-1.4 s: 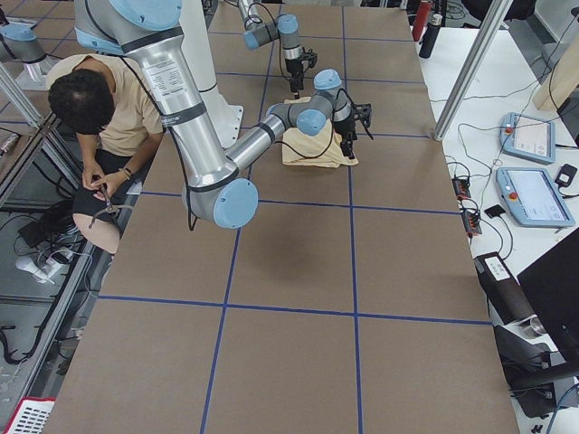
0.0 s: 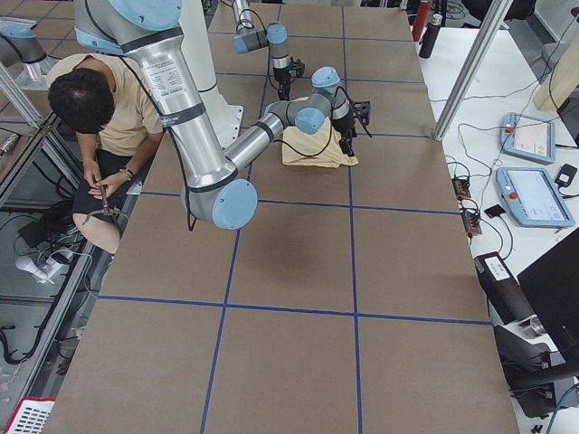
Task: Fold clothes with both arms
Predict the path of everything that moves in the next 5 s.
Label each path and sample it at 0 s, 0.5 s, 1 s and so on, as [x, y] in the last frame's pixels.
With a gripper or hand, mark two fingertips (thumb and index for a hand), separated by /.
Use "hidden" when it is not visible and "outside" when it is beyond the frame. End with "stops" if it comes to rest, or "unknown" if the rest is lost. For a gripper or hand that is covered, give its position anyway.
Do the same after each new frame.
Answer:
pale yellow shirt: [317, 134] [322, 128] [327, 122] [337, 116] [345, 113] stops
robot's left gripper: [287, 103]/[285, 107] [287, 104]/[287, 104] [309, 94]/[309, 94] [360, 87]/[360, 87] [387, 92]/[387, 92] [389, 80]/[384, 90] [381, 68]/[374, 81] [379, 62]/[371, 74] stops
robot's right gripper: [354, 138]/[352, 156] [354, 138]/[352, 156] [354, 138]/[352, 156] [354, 137]/[351, 155] [353, 137]/[351, 155] [352, 131]/[348, 148] [341, 115]/[332, 130] [332, 105]/[323, 118] [322, 107]/[313, 118] [317, 112]/[308, 121] [314, 114]/[306, 123]

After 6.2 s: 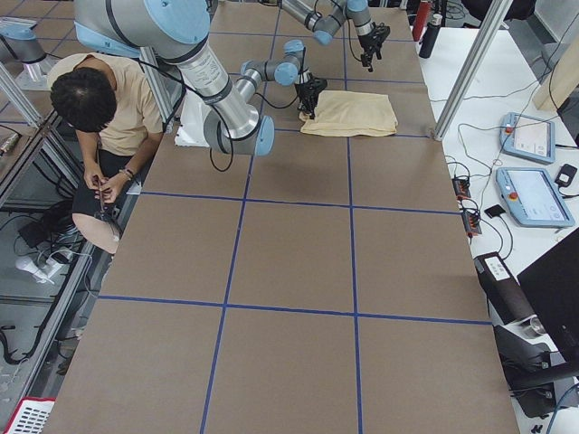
pale yellow shirt: [348, 113] [339, 121] [330, 128] [325, 129] stops
hand on the right: [101, 187]/[98, 197] [103, 188]/[98, 197] [105, 189]/[99, 198] [108, 194]/[104, 203] stops
robot's left gripper: [379, 61]/[370, 73] [379, 61]/[371, 73] [377, 61]/[370, 72] [377, 61]/[370, 72] [369, 61]/[363, 71] [331, 73]/[326, 80] [295, 96]/[293, 102] [279, 107]/[278, 112] [273, 110]/[272, 114] stops
robot's right gripper: [313, 119]/[312, 120] [308, 134]/[308, 135] [293, 134]/[293, 134] [285, 129]/[285, 130] [294, 122]/[288, 130] [296, 117]/[289, 132] [294, 122]/[288, 139] [294, 123]/[288, 139] [294, 122]/[288, 139] [294, 123]/[288, 139] [289, 129]/[281, 144]

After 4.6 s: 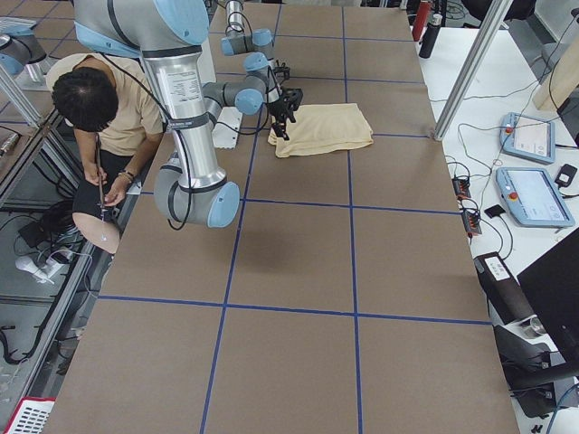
hand on the left: [103, 178]/[99, 185] [105, 190]/[102, 199] [108, 203]/[105, 214] [105, 198]/[101, 209] [98, 181]/[92, 191] [91, 164]/[83, 173] [87, 154]/[77, 157] [87, 149]/[74, 143] [87, 149]/[72, 142] [87, 152]/[71, 146] [87, 155]/[71, 151]
hand on the right: [107, 196]/[105, 205] [109, 195]/[108, 205] [110, 195]/[110, 204] [111, 195]/[113, 205] [111, 197]/[115, 206] [111, 199]/[118, 207] [111, 200]/[119, 208] [111, 201]/[119, 208] [114, 201]/[121, 208] [117, 201]/[124, 209] [121, 201]/[127, 209]
robot's left gripper: [272, 113]/[272, 113] [273, 111]/[273, 111] [273, 111]/[273, 111] [274, 110]/[274, 111] [274, 110]/[274, 110] [276, 109]/[276, 110] [276, 109]/[276, 109] [276, 109]/[276, 109] [272, 96]/[272, 97] [269, 84]/[269, 84] [295, 89]/[295, 90]
robot's right gripper: [294, 124]/[288, 140] [287, 130]/[278, 145] [282, 135]/[274, 146] [283, 134]/[275, 144] [283, 134]/[275, 144] [283, 134]/[275, 144] [282, 136]/[275, 143] [278, 139]/[277, 140] [275, 125]/[274, 126] [267, 113]/[267, 113] [294, 115]/[294, 116]

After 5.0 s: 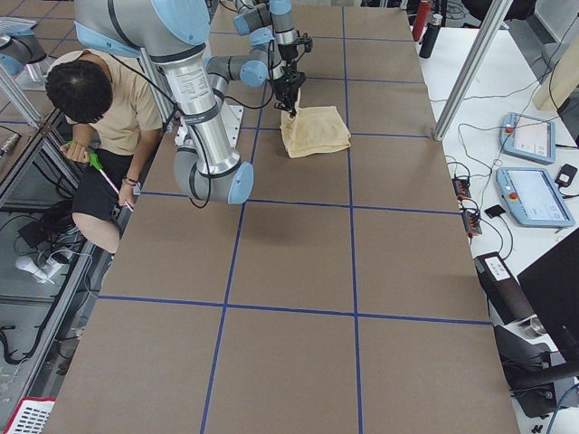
pale yellow shirt: [313, 128] [319, 128] [325, 127] [328, 127] stops
green-handled reacher tool: [100, 172] [98, 173] [96, 175] [95, 175] [96, 174] [97, 174] [105, 170] [114, 166] stops
hand on the left: [87, 156]/[71, 151] [84, 157]/[71, 155] [81, 158]/[72, 160] [80, 158]/[73, 162] [80, 157]/[73, 162] [80, 157]/[74, 162] [94, 150]/[88, 156] [111, 143]/[104, 149] [114, 142]/[107, 147] [111, 143]/[105, 148] [109, 145]/[103, 149]
robot's left gripper: [296, 89]/[296, 90] [328, 88]/[328, 88] [336, 90]/[336, 91] [339, 96]/[339, 97] [345, 84]/[340, 93] [347, 77]/[340, 88] [347, 77]/[340, 87] [347, 76]/[340, 87] [345, 71]/[338, 81] [343, 48]/[335, 58] [355, 14]/[344, 25]
robot's right gripper: [295, 115]/[295, 116] [330, 116]/[330, 116] [351, 119]/[351, 120] [354, 119]/[354, 120] [358, 109]/[352, 119] [342, 115]/[334, 128] [342, 126]/[335, 138] [360, 134]/[355, 146] [374, 123]/[370, 137] [377, 131]/[376, 148] [366, 193]/[372, 215]

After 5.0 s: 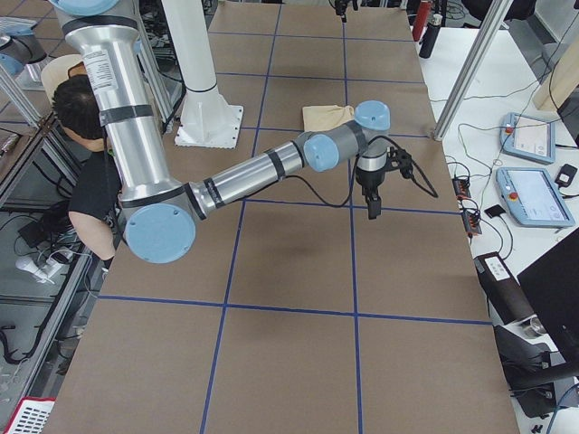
green-handled reacher tool: [114, 168] [114, 170] [114, 171] [112, 172] [104, 175] [96, 177] [95, 178] [98, 177] [100, 174] [102, 170] [103, 166]
hand on the left: [109, 145]/[103, 149] [109, 146]/[103, 151] [109, 147]/[102, 152] [105, 149]/[99, 154] [93, 154]/[88, 159] [82, 160]/[76, 163] [78, 161]/[73, 165] [81, 159]/[74, 163] [83, 155]/[77, 160] [86, 150]/[80, 155] [90, 146]/[83, 150]
robot's left gripper: [355, 13]/[344, 24] outside/[339, 8] outside outside outside stops
robot's right gripper: [365, 195]/[372, 217] [322, 264]/[329, 294] [298, 279]/[301, 311] [295, 275]/[298, 306] [295, 274]/[298, 306] [295, 274]/[298, 306] [295, 275]/[298, 307] [294, 277]/[297, 309] stops

